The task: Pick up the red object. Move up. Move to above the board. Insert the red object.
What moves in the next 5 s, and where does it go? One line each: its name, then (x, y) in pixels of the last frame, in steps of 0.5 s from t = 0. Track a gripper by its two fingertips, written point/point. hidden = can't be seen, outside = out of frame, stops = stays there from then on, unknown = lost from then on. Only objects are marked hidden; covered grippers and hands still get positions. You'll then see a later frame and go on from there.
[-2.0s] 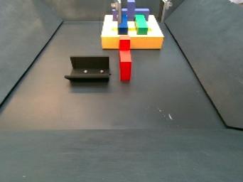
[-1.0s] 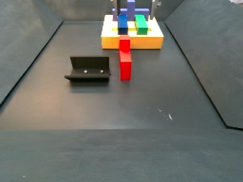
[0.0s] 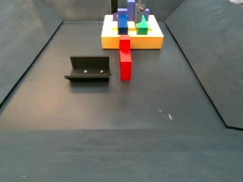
red three-pronged block: (125, 59) (125, 59) (125, 59) (125, 59) (125, 59) (125, 59) (125, 58) (125, 58) (124, 58) (123, 43) (126, 20)
gripper: (114, 12)/(135, 21) (112, 13)/(127, 25) (116, 18)/(123, 30) (119, 30)/(121, 42) (122, 36)/(123, 49) (124, 38)/(124, 51) (124, 41)/(124, 47) (124, 41)/(124, 47) (122, 41)/(123, 47) (122, 27)/(122, 32) outside

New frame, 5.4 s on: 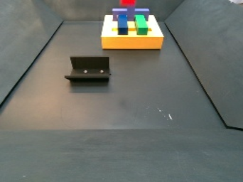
red three-pronged block: (128, 1) hidden hidden hidden hidden hidden (132, 0) (133, 3) (132, 6) stops

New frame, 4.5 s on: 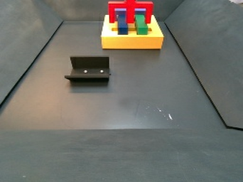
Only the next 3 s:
red three-pronged block: (131, 9) (131, 7) (132, 9) (133, 13) (133, 16) (133, 17) (133, 18)
gripper: outside outside outside (127, 3)/(137, 3) (127, 8)/(137, 8) (127, 8)/(137, 8) (127, 13)/(136, 13)

